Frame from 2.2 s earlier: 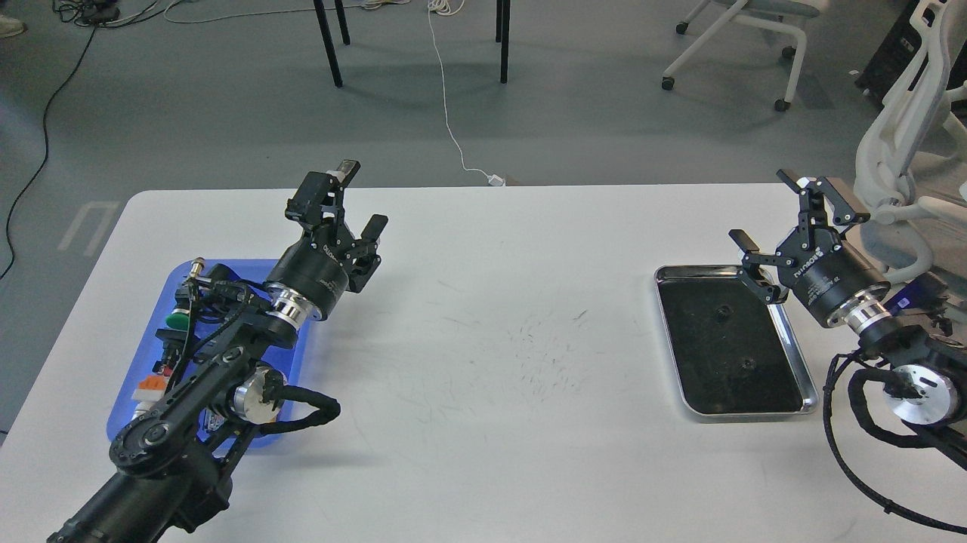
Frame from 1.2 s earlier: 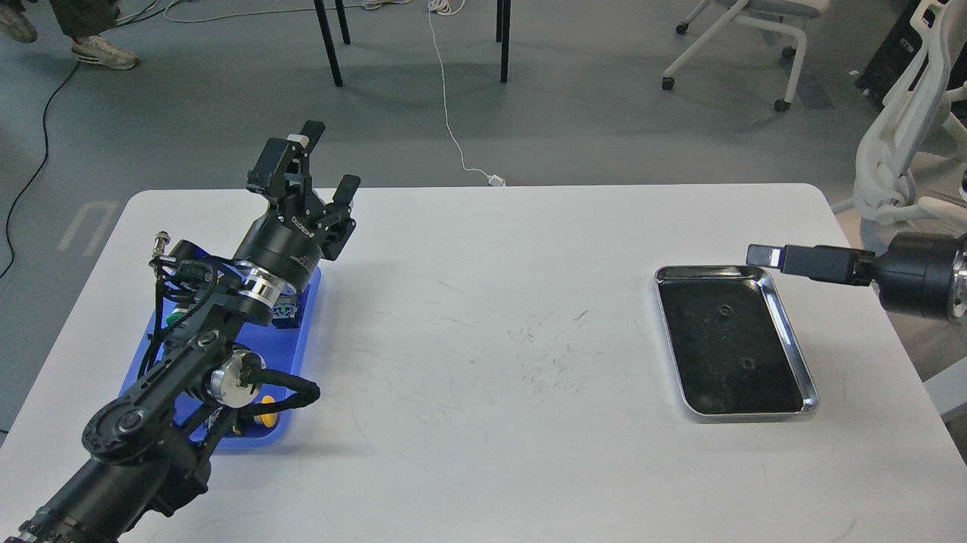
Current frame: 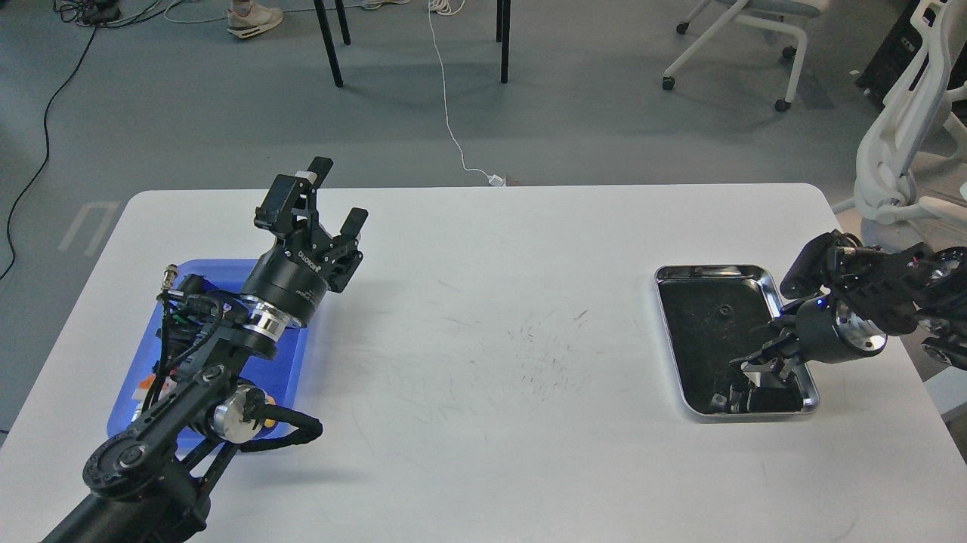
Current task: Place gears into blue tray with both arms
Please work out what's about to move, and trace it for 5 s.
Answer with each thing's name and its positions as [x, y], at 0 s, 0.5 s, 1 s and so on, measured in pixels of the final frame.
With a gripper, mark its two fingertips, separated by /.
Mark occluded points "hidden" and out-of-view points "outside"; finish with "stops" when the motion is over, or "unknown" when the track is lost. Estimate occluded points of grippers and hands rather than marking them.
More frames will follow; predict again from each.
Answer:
small black gear: [746, 363] [746, 363] [746, 363] [730, 340] [710, 308] [569, 306] [486, 340] [489, 356] [492, 357] [493, 357] hidden
robot's left gripper: [323, 163]/[359, 209] [325, 163]/[361, 209] [324, 162]/[361, 209] [326, 158]/[363, 205] [324, 158]/[361, 205] [299, 149]/[339, 196] [290, 160]/[331, 205] [291, 161]/[331, 206] [291, 161]/[331, 207] [291, 159]/[330, 205] [347, 172]/[361, 209]
robot's right gripper: [738, 367]/[757, 338] [735, 374]/[752, 347] [742, 378]/[753, 359] [745, 372]/[750, 365] [716, 314]/[721, 306] [564, 308]/[569, 301] [488, 343]/[492, 334] [491, 359]/[497, 348] [492, 370]/[503, 347] [490, 358]/[516, 313] [561, 176]/[583, 209]

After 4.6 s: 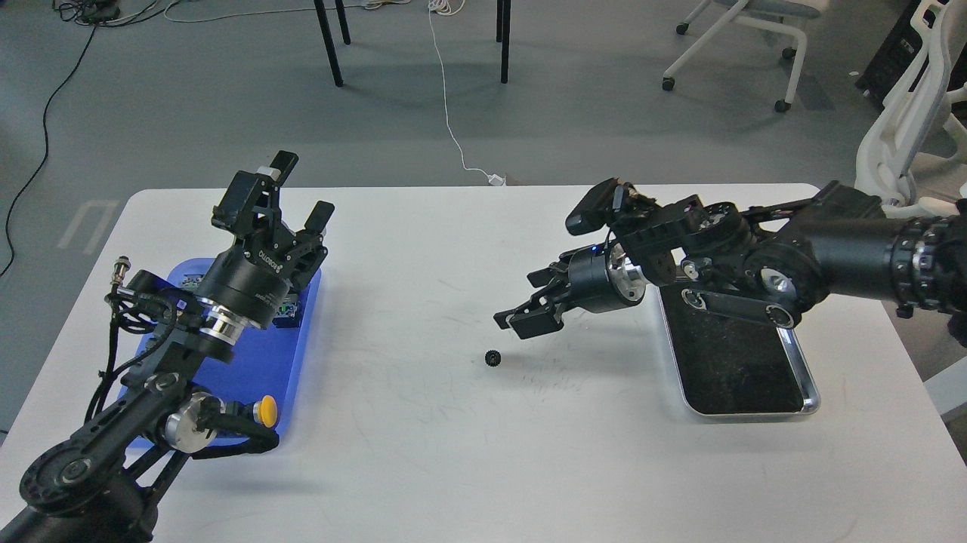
small black gear: [493, 357] hidden hidden [493, 357] [493, 357] [493, 357] [392, 331] [265, 337] [223, 352] stops
robot's left gripper: [287, 157]/[324, 203] [435, 222]/[423, 238] [524, 357]/[500, 305] [513, 379]/[497, 338] [510, 378]/[496, 346] [502, 368]/[499, 363] [443, 328]/[440, 321] [245, 343]/[240, 337] [237, 367]/[211, 339] [284, 274]/[244, 246] [334, 145]/[346, 189]
robot's right gripper: [503, 317]/[535, 281] [629, 140]/[623, 190] [771, 179]/[721, 231] [781, 185]/[730, 237] [781, 185]/[730, 237] [780, 187]/[729, 239] [777, 187]/[727, 239] [774, 187]/[723, 239] [773, 187]/[722, 239] [777, 181]/[727, 234] [746, 208]/[752, 249]

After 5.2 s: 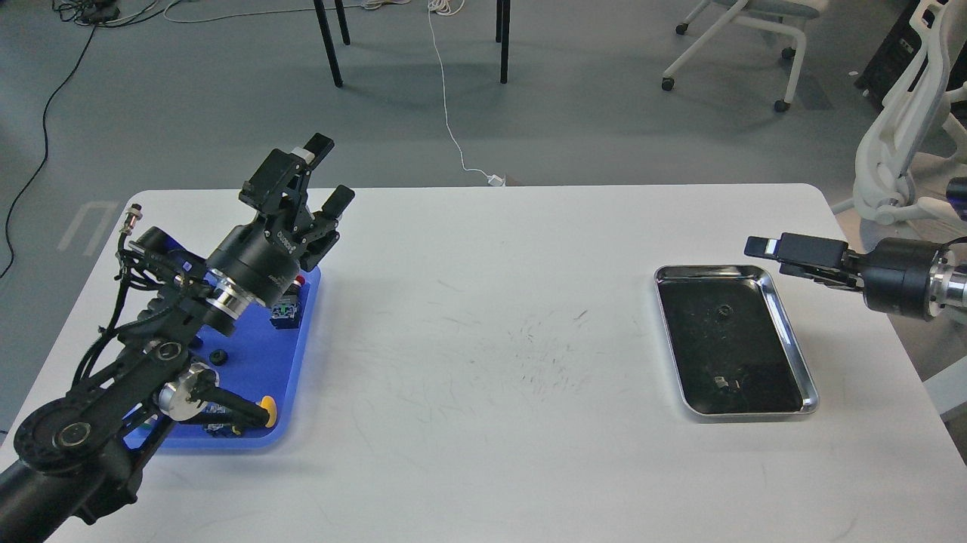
small black gear: [724, 311] [724, 311] [724, 311] [724, 311] [724, 311] [724, 311] [724, 311] [711, 304] [608, 265] [511, 316] [514, 343]
robot's left gripper: [319, 142]/[344, 190] [300, 138]/[334, 189] [297, 148]/[331, 198] [299, 155]/[333, 204] [293, 160]/[328, 209] [292, 162]/[327, 211] [294, 162]/[329, 212] [295, 162]/[330, 212] [284, 154]/[321, 203] [248, 158]/[289, 207] [247, 164]/[287, 213]
robot's right gripper: [751, 249]/[785, 264] [733, 292]/[780, 270] [722, 314]/[759, 292] [717, 316]/[747, 298] [714, 320]/[744, 302] [716, 317]/[732, 307] [718, 323]/[729, 316] [708, 306]/[718, 300] [597, 263]/[605, 255] [511, 321]/[519, 312] [515, 347]/[523, 337]

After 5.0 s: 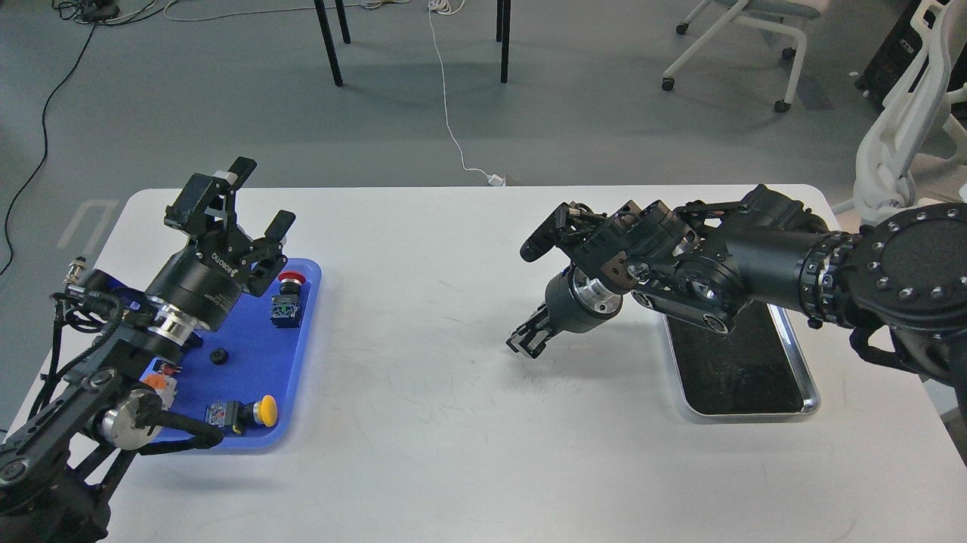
small black gear: [514, 344] [499, 355] [502, 356] [502, 356] hidden hidden [502, 356] [490, 344] [474, 327] [302, 326] [262, 353]
robot's left gripper: [247, 164]/[287, 213] [250, 168]/[289, 217] [249, 170]/[289, 218] [237, 144]/[279, 193] [511, 318]/[481, 296] [541, 376]/[522, 332] [510, 370]/[494, 337] [506, 362]/[502, 353] [492, 343]/[490, 337] [306, 332]/[301, 325] [248, 373]/[242, 366]
robot's right gripper: [515, 348]/[523, 338] [496, 360]/[505, 347] [490, 368]/[518, 327] [447, 251]/[487, 247] [704, 143]/[670, 198] [793, 192]/[739, 240] [800, 188]/[745, 237] [799, 188]/[744, 238] [797, 189]/[743, 238] [787, 191]/[733, 240] [780, 193]/[727, 242]

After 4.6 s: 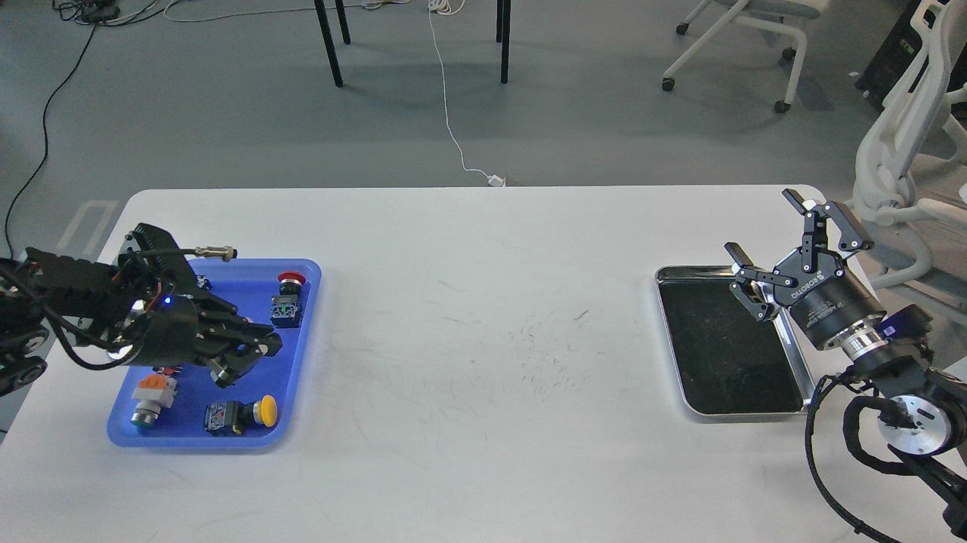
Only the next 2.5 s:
small black gear: [272, 341] [260, 355] [249, 368] stops
robot's left gripper: [278, 345]/[274, 338] [249, 375]/[244, 367] [258, 374]/[249, 364] [258, 375]/[227, 342] [329, 157]/[316, 189] [253, 160]/[293, 208]

